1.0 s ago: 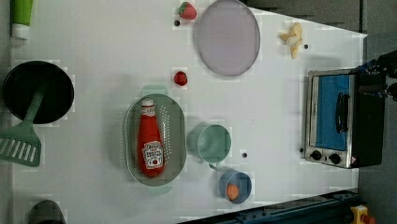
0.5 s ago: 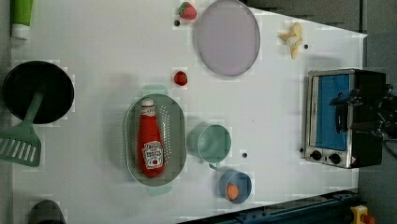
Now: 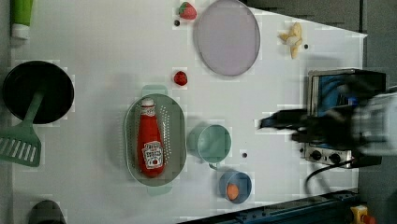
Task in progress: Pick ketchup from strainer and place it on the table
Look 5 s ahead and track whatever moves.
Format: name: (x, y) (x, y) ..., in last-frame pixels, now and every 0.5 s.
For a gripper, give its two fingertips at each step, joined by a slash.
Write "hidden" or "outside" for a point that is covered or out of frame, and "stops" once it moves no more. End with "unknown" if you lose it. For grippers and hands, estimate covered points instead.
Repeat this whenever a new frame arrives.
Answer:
red ketchup bottle: (151, 141) (151, 141) (151, 141) (148, 138) (145, 133) (142, 131) (152, 145) (163, 157) (159, 159) (156, 162) (154, 163)
green oval strainer: (155, 140) (155, 140) (155, 140) (153, 136) (151, 132) (149, 129) (148, 136) stops
robot gripper: (258, 124)/(273, 126) (185, 163)/(196, 163) (150, 167)/(159, 168) (140, 162)/(149, 163) (137, 154)/(146, 155) (134, 150)/(143, 151) (149, 155)/(156, 157) (184, 146)/(191, 149) (224, 131)/(233, 136) (264, 116)/(275, 123) (281, 109)/(294, 118)

